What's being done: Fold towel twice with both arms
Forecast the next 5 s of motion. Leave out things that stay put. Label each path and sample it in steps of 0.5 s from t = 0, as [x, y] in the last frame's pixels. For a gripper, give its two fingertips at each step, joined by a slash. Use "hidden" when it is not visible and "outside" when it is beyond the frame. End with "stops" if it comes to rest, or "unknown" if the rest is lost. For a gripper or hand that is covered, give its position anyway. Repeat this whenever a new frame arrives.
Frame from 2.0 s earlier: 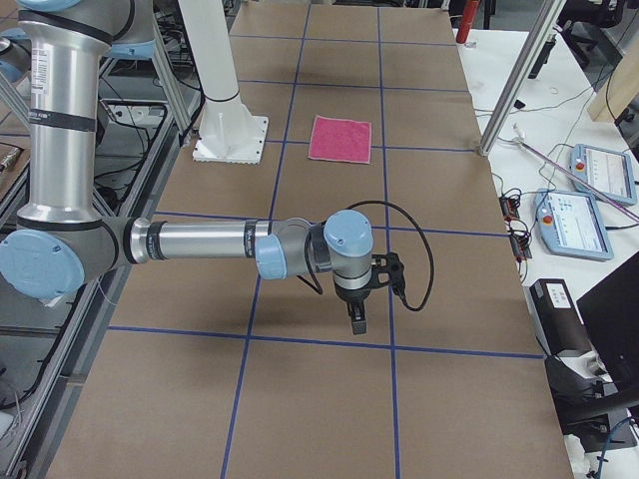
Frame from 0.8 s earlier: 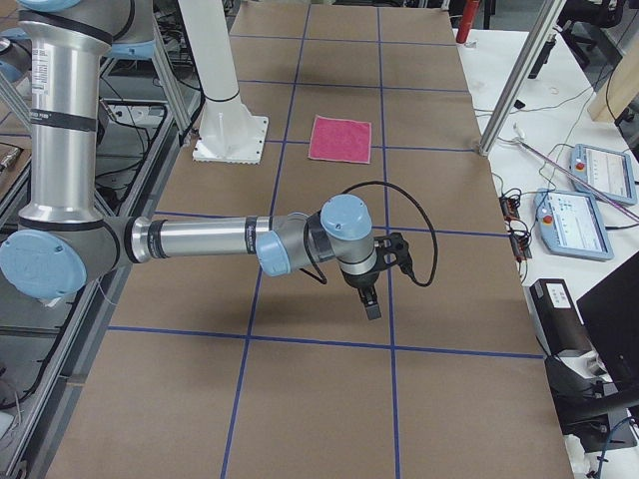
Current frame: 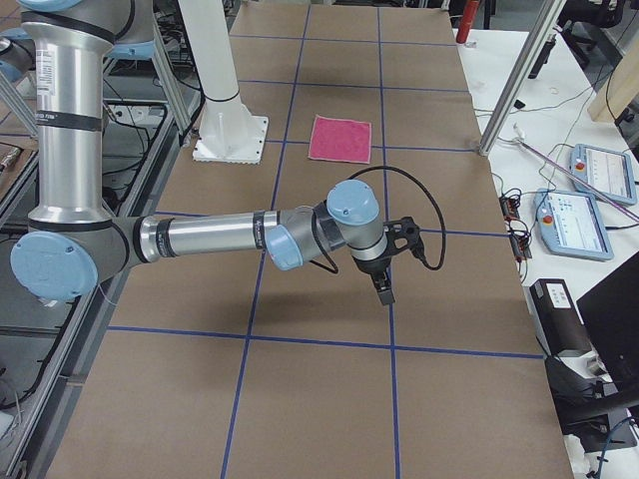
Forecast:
robot's left gripper: outside outside/[378, 7] [379, 30]/[373, 36] [372, 56]/[371, 60] [356, 81]/[359, 82] [337, 100]/[340, 100] [325, 110]/[327, 112] [321, 115]/[322, 116] stops
robot's right gripper: [377, 267]/[388, 299] [382, 251]/[393, 282] [387, 222]/[396, 251] [385, 192]/[385, 220] [379, 166]/[371, 192] [360, 157]/[351, 181] [348, 150]/[339, 172] stops

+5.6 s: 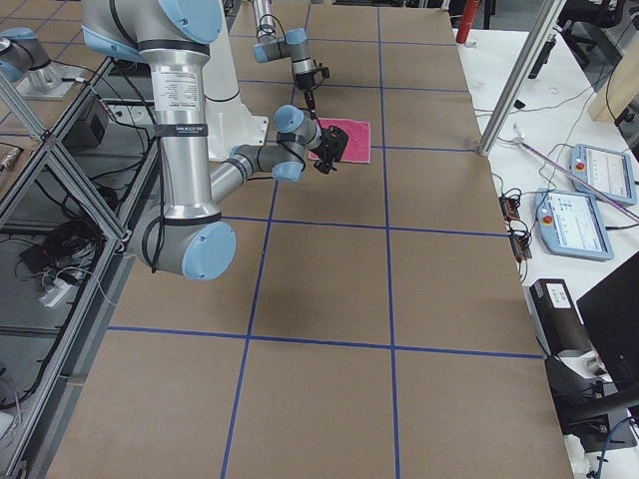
robot's right gripper: [344, 146]/[335, 169] [342, 145]/[333, 169] [337, 146]/[329, 165] [328, 142]/[319, 157] [324, 145]/[314, 159] [321, 142]/[310, 155] [316, 148]/[306, 160] [315, 151]/[307, 160] [315, 152]/[307, 161] [315, 153]/[308, 161] [314, 154]/[312, 157]

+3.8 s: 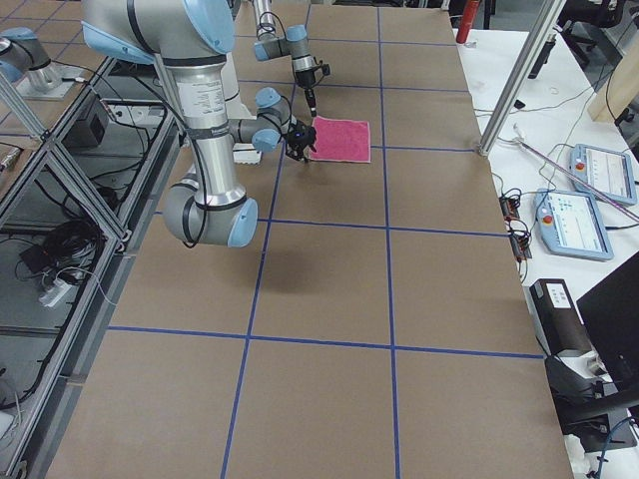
robot's left gripper: [315, 117]/[315, 117] [315, 117]/[315, 117] [315, 117]/[315, 117] [316, 117]/[316, 117] [315, 116]/[315, 116] [314, 110]/[314, 110] [326, 105]/[326, 105] [339, 106]/[339, 106] [350, 111]/[350, 111] stops
robot's right gripper: [314, 152]/[307, 161] [315, 152]/[308, 161] [315, 153]/[309, 160] [314, 154]/[314, 155] [317, 151]/[317, 152] [318, 137]/[318, 137] [320, 138]/[319, 138] [331, 144]/[331, 144] [340, 144]/[340, 145] stops

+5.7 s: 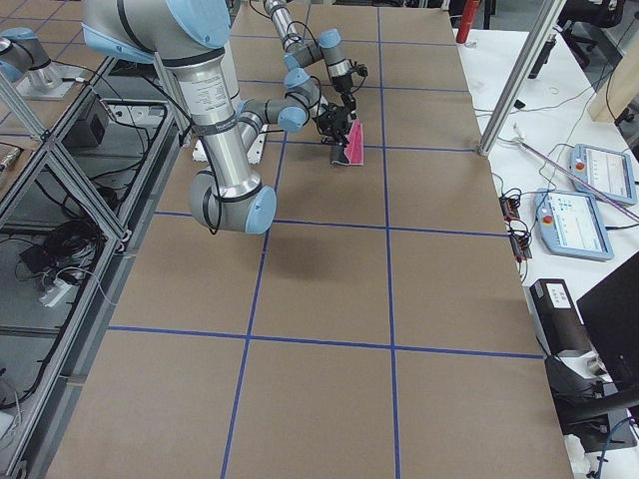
robot's left gripper: [355, 119]/[355, 119] [356, 118]/[356, 118] [359, 108]/[365, 112] [360, 98]/[364, 101] [365, 92]/[369, 95] [365, 92]/[369, 93] [362, 93]/[365, 93] [351, 97]/[354, 100] [344, 107]/[348, 111] [340, 114]/[345, 115] [339, 117]/[344, 119]
robot's right gripper: [347, 145]/[346, 146] [356, 137]/[350, 145] [363, 129]/[353, 145] [375, 126]/[368, 146] [379, 122]/[374, 142] [376, 113]/[374, 134] [378, 125]/[378, 146] [388, 144]/[391, 164] [391, 151]/[396, 171] stops

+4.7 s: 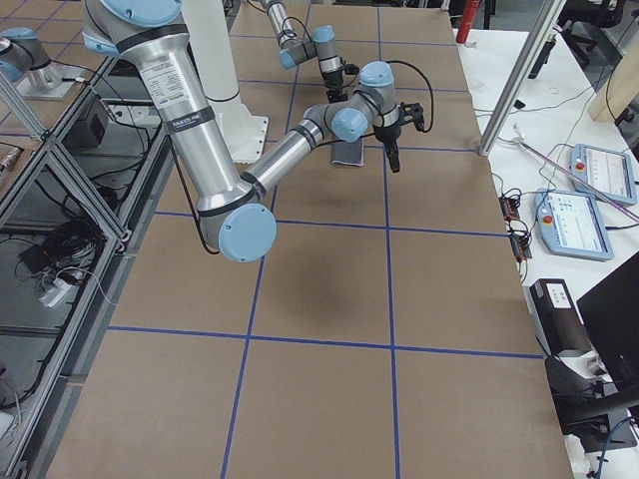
robot's left gripper: [339, 116]/[345, 117] [338, 118]/[343, 120] [337, 122]/[342, 123] [339, 122]/[343, 123] [340, 123]/[341, 123] [338, 124]/[339, 124] [327, 127]/[327, 127] [322, 127]/[323, 127] [325, 129]/[325, 129] [331, 135]/[331, 135] [340, 138]/[341, 138]

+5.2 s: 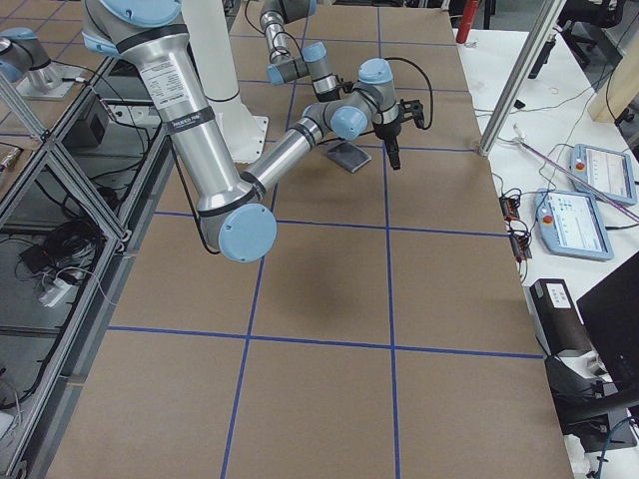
robot's left gripper: [344, 140]/[344, 140] [354, 143]/[354, 143] [365, 144]/[365, 144] [368, 147]/[368, 147] [367, 151]/[367, 151] [362, 149]/[369, 152] [361, 141]/[370, 147] [366, 103]/[370, 115] [374, 51]/[371, 66] [386, 12]/[380, 26] outside
robot's right gripper: [392, 148]/[396, 168] [392, 148]/[396, 168] [392, 147]/[396, 168] [392, 147]/[395, 168] [392, 147]/[395, 168] [392, 147]/[395, 167] [392, 150]/[396, 171] [400, 165]/[404, 185] [404, 192]/[416, 213] [396, 247]/[412, 273] [370, 312]/[382, 347]

